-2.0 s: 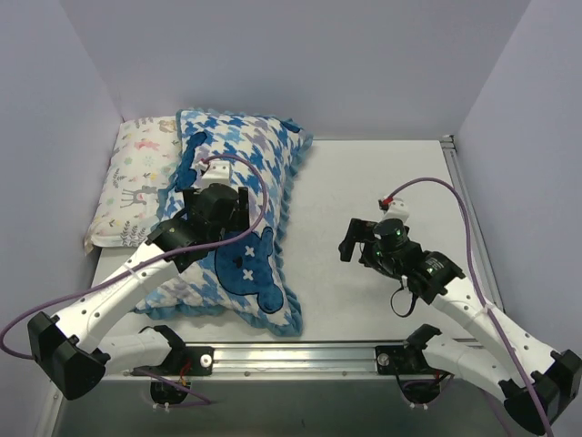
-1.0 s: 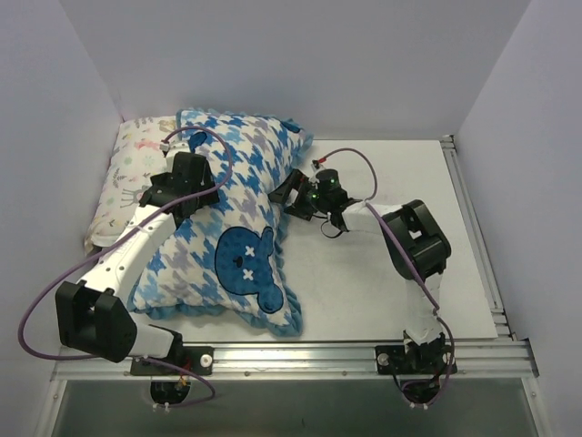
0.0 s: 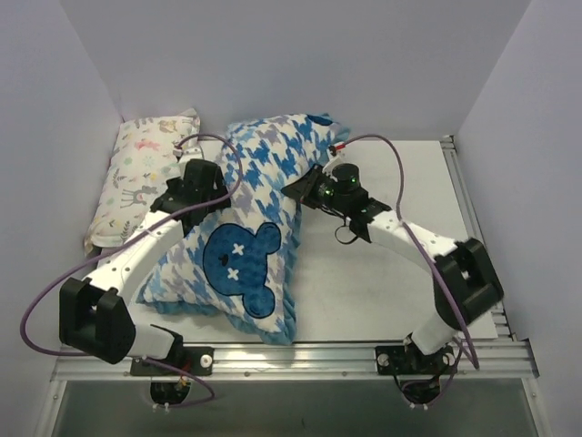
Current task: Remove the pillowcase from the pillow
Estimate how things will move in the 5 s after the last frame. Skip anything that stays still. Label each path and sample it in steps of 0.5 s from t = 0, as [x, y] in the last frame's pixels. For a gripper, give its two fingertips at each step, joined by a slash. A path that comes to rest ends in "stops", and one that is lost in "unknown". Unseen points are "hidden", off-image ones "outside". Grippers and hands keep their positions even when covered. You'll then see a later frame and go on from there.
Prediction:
blue and white bear pillowcase: [247, 227] [294, 231] [291, 245] [291, 235] [291, 231] [290, 232] [288, 225] [291, 215] [295, 210] stops
robot's left gripper: [193, 206]/[223, 198] [233, 198]/[264, 195] [213, 193]/[246, 187] [235, 228]/[263, 226] [216, 204]/[219, 203] [228, 203]/[258, 201] [247, 263]/[278, 267] [229, 217]/[248, 215] [245, 197]/[278, 199] [317, 200]/[350, 210] [344, 211]/[375, 223]
robot's right gripper: [281, 191]/[281, 191] [280, 182]/[280, 182] [283, 182]/[284, 182] [296, 150]/[317, 155] [344, 190]/[366, 196] [339, 216]/[347, 217] [333, 210]/[333, 210] [314, 214]/[314, 214] [321, 208]/[343, 211] [372, 223]/[388, 228] [386, 235]/[386, 235]

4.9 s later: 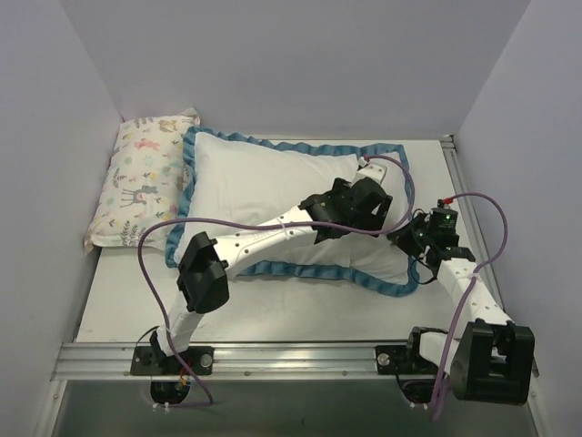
blue and white bear pillowcase: [295, 210] [293, 210] [293, 209] [293, 209] [293, 209] [291, 208] [282, 202] [279, 198] [277, 200] [276, 211] [276, 218]
white inner pillow: hidden hidden hidden hidden hidden hidden hidden [278, 195] [276, 197] [271, 207] [271, 214]
robot's left gripper: [344, 209]/[375, 221] [360, 217]/[393, 232] [335, 199]/[366, 207] [342, 202]/[373, 212] [341, 204]/[371, 212] [351, 204]/[351, 204] [340, 188]/[340, 188] [327, 185]/[327, 185] [315, 188]/[315, 188] [307, 201]/[307, 201] [316, 216]/[316, 216]
robot's right gripper: [388, 237]/[388, 237] [381, 230]/[381, 230] [380, 228]/[380, 228] [382, 230]/[382, 230] [383, 230]/[383, 230] [372, 223]/[380, 228] [379, 235]/[380, 235] [385, 233]/[386, 233] [381, 222]/[383, 224] [380, 199]/[399, 210] [341, 204]/[366, 205]

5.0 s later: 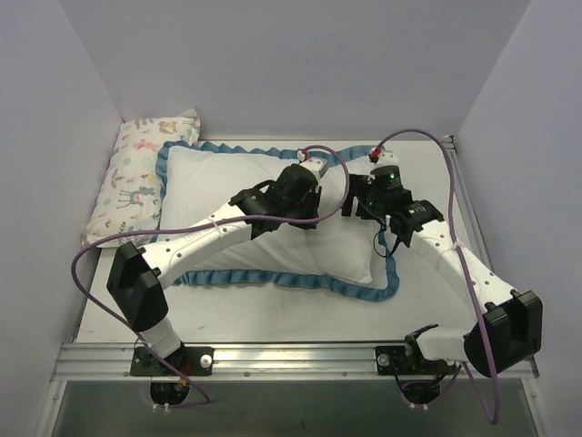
blue and white bear pillowcase: [276, 218] [274, 225] [272, 228] [270, 230] [269, 235] [280, 226] [285, 223] stops
white inner pillow: [271, 215] [269, 222] [268, 225] [270, 225] [270, 226] [285, 214] [291, 211] stops
robot's left gripper: [316, 219]/[316, 219] [309, 236]/[309, 236] [301, 242]/[301, 242] [302, 229]/[302, 229] [303, 219]/[303, 219] [334, 191]/[334, 191] [346, 188]/[346, 188] [344, 186]/[344, 186] [345, 186]/[345, 186] [347, 187]/[347, 187] [352, 193]/[352, 193]
robot's right gripper: [344, 204]/[367, 205] [380, 198]/[383, 199] [371, 192]/[375, 194] [377, 174]/[393, 191] [390, 166]/[405, 186] [366, 204]/[385, 217] [374, 218]/[398, 232] [371, 218]/[392, 231] [374, 220]/[394, 234] [376, 221]/[398, 235] [372, 225]/[383, 234]

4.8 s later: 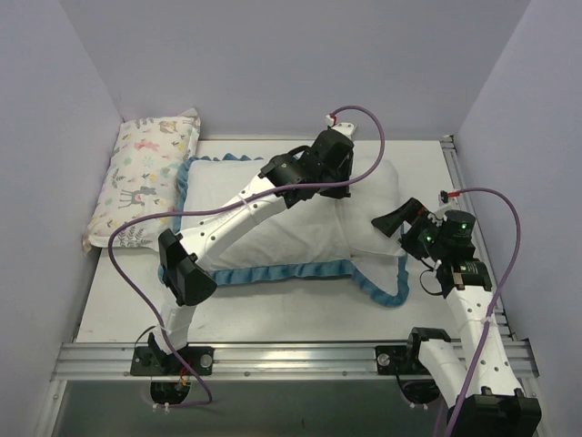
white inner pillow: [291, 211] [294, 209] [299, 205] [302, 203] [302, 203] [304, 204] [304, 206] [302, 210] stops
robot's left gripper: [348, 188]/[348, 188] [356, 196]/[357, 196] [321, 182]/[351, 190] [230, 228]/[264, 225] [259, 215]/[275, 214] [244, 205]/[244, 205] [196, 196]/[196, 196] [270, 186]/[301, 188] [242, 253]/[272, 249] [243, 267]/[271, 260] [241, 274]/[264, 262]
robot's right gripper: [372, 222]/[391, 237] [378, 226]/[379, 226] [391, 208]/[392, 210] [394, 200]/[396, 201] [394, 202]/[396, 203] [397, 204]/[399, 205] [417, 197]/[419, 199] [388, 241]/[390, 242] [388, 231]/[391, 232] stops

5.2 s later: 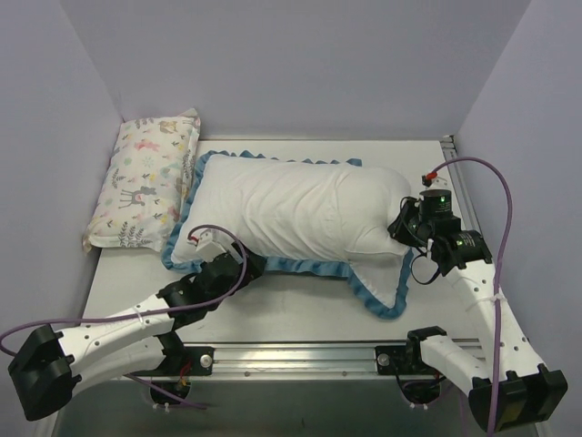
blue and white bear pillowcase: [282, 222] [282, 222] [286, 223] [284, 225] [284, 212] [282, 199] [283, 183] [282, 182] [279, 187] stops
white inner pillow: [300, 211] [301, 210] [307, 209] [300, 217] [304, 208] [309, 199] [310, 186] [311, 184] [316, 190] [319, 193] [342, 197]
robot's left gripper: [243, 271]/[265, 258] [254, 254]/[255, 253] [240, 213]/[240, 213] [265, 141]/[265, 141] [281, 150]/[300, 149] [287, 148]/[316, 150] [329, 223]/[359, 235] [354, 212]/[357, 213] [287, 204]/[287, 204] [292, 207]/[292, 207] [246, 192]/[246, 192]
robot's right gripper: [391, 229]/[393, 229] [393, 227]/[395, 228] [405, 199]/[408, 200] [392, 205]/[395, 206] [387, 181]/[413, 199] [408, 170]/[432, 192] [389, 209]/[411, 228] [382, 217]/[403, 236] [385, 212]/[404, 232] [371, 221]/[375, 224] [415, 213]/[416, 214]

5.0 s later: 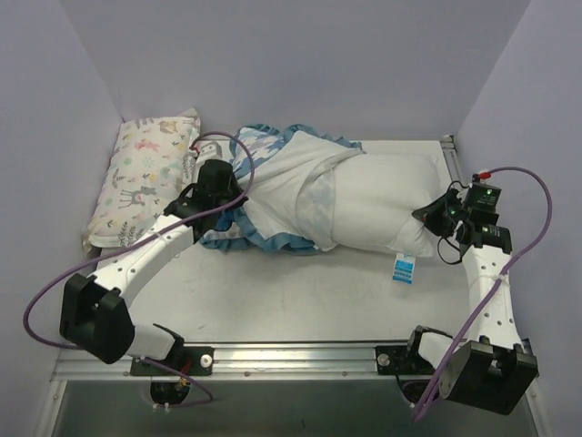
blue and white bear pillowcase: [278, 190] [284, 200] [284, 199] [289, 202] [291, 201] [293, 199] [313, 196] [312, 189] [309, 189] [309, 188] [295, 194]
white inner pillow: [344, 198] [344, 210] [346, 210] [350, 204] [350, 204] [351, 203] [371, 203] [373, 204] [371, 204] stops
robot's left gripper: [242, 192]/[242, 192] [273, 213]/[273, 213] [283, 207]/[283, 207] [267, 200]/[296, 198] [208, 258]/[236, 247] [224, 249]/[224, 249] [171, 232]/[171, 232] [215, 213]/[238, 204] [248, 174]/[274, 174] [264, 181]/[264, 181] [228, 191]/[228, 191]
robot's right gripper: [415, 214]/[416, 214] [394, 193]/[421, 208] [344, 220]/[373, 224] [369, 212]/[370, 213] [367, 212]/[368, 212] [367, 211]/[368, 211] [395, 207]/[396, 208] [380, 210]/[381, 210] [378, 210]/[379, 210] [380, 209]/[381, 210] [386, 208]/[387, 209]

